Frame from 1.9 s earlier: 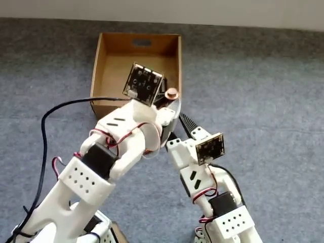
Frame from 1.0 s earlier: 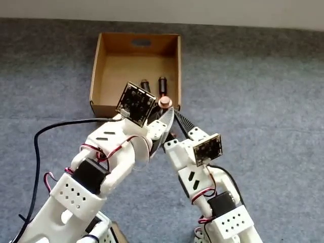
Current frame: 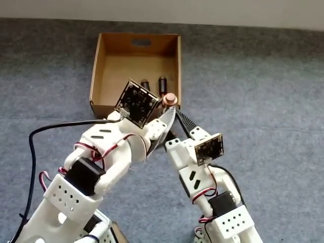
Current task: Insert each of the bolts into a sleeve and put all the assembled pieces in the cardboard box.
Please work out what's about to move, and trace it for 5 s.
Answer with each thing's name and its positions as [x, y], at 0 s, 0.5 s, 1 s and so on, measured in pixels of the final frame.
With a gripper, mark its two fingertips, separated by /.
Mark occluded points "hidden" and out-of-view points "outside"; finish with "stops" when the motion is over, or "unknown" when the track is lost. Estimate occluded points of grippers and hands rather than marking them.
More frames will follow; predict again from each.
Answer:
copper bolt: [169, 109] [170, 112] [170, 116] [170, 101] [154, 91] [141, 93] [141, 95] [143, 96] stops
black sleeve: [169, 115] [169, 116] [170, 116] [170, 99] hidden hidden hidden hidden hidden [144, 94] [144, 94]
left gripper: [165, 101]/[175, 107] [134, 102]/[142, 107] [103, 102]/[109, 107] [89, 129]/[94, 132] [88, 150]/[94, 151] stops
right gripper: [161, 112]/[176, 109] [162, 113]/[177, 109] [162, 113]/[177, 108] [162, 97]/[178, 93] [147, 89]/[161, 85] [135, 92]/[146, 89] [135, 95]/[146, 91] [137, 97]/[149, 93] [136, 96]/[152, 91] [130, 71]/[146, 66] [167, 65]/[185, 59]

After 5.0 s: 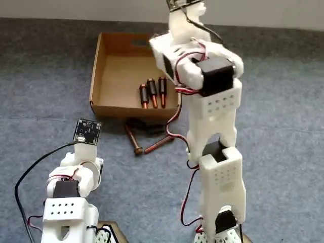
right gripper: [167, 65]/[185, 59] [163, 102]/[178, 94] [159, 138]/[170, 129] [153, 166]/[162, 155] [146, 148]/[155, 137] [144, 145]/[153, 134] [146, 149]/[154, 136] [147, 147]/[155, 133] [147, 143]/[156, 128] [150, 144]/[158, 127] [151, 140]/[158, 124]

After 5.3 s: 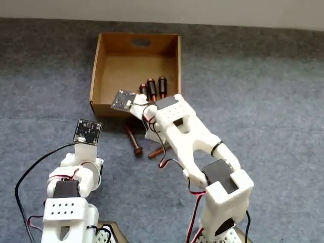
left gripper: [89, 152]/[95, 153] [89, 152]/[95, 153] [89, 152]/[95, 153] [89, 152]/[95, 153] [89, 152]/[95, 153] [89, 152]/[95, 153] [89, 152]/[95, 153] [89, 152]/[95, 153] [89, 152]/[95, 153] [88, 150]/[95, 152] [88, 145]/[97, 149]
right gripper: [152, 138]/[158, 122] [152, 138]/[158, 122] [153, 139]/[158, 121] [152, 139]/[159, 121] [149, 134]/[159, 121] [150, 136]/[157, 125] [168, 134]/[177, 125] [191, 141]/[200, 134] [207, 154]/[218, 147] [202, 150]/[213, 144] [191, 141]/[205, 137]

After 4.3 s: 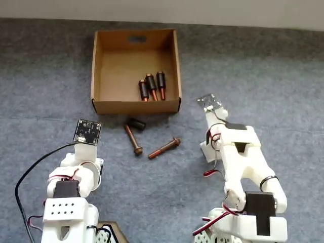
copper bolt: [134, 140] [134, 140] [134, 140] [136, 138] [136, 137] [135, 139] [130, 141] [109, 150] [92, 154] [89, 147] [89, 147]
left gripper: [89, 152]/[95, 153] [88, 147]/[96, 151] [87, 142]/[98, 148] [112, 139]/[125, 145] [126, 138]/[141, 143] [127, 140]/[139, 143] [126, 142]/[134, 144] [102, 151]/[109, 156] [81, 154]/[85, 163] [77, 147]/[85, 156] [77, 150]/[94, 156]
right gripper: [207, 153]/[217, 146] [195, 145]/[208, 140] [184, 136]/[200, 133] [184, 139]/[199, 136] stops

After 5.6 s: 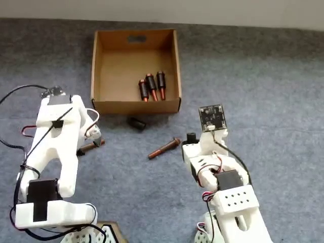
copper bolt: [89, 147] [89, 147] [89, 147] [89, 146] [88, 145] [89, 148] [88, 144] [86, 137] [84, 131] stops
left gripper: [79, 154]/[99, 146] [80, 148]/[97, 137] [79, 148]/[97, 136] [79, 149]/[98, 135] [79, 148]/[99, 131] [79, 156]/[99, 140] [79, 155]/[96, 141] [78, 153]/[93, 140] [77, 150]/[89, 139] [74, 144]/[82, 132] [73, 138]/[77, 127]

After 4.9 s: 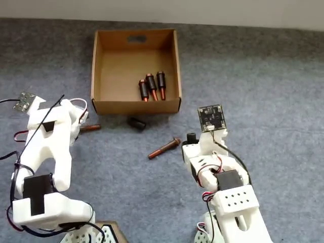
copper bolt: [84, 129] [82, 134] [84, 139] [102, 144] [121, 148] [128, 150] [128, 150] [129, 149] [124, 131] [120, 114] [116, 96]
black sleeve: [191, 140] [191, 140] [191, 140] [191, 140] [191, 140] [191, 142] [191, 142] [191, 142] [186, 134] [181, 126] [175, 118]
left gripper: [72, 138]/[76, 127] [74, 138]/[80, 131] [80, 139]/[87, 135] [101, 140]/[108, 140] [122, 142]/[130, 146] [129, 141]/[137, 146] [129, 141]/[137, 146] [130, 140]/[138, 145] [123, 123]/[133, 126] [116, 106]/[128, 107] [110, 89]/[123, 89]
right gripper: [184, 143]/[198, 141] [184, 143]/[198, 141] [184, 143]/[198, 141] [184, 143]/[198, 141] [184, 143]/[198, 141] [184, 145]/[198, 142] [184, 145]/[198, 142] [184, 145]/[198, 142] [178, 136]/[193, 133] [173, 127]/[188, 124] [168, 118]/[182, 115]

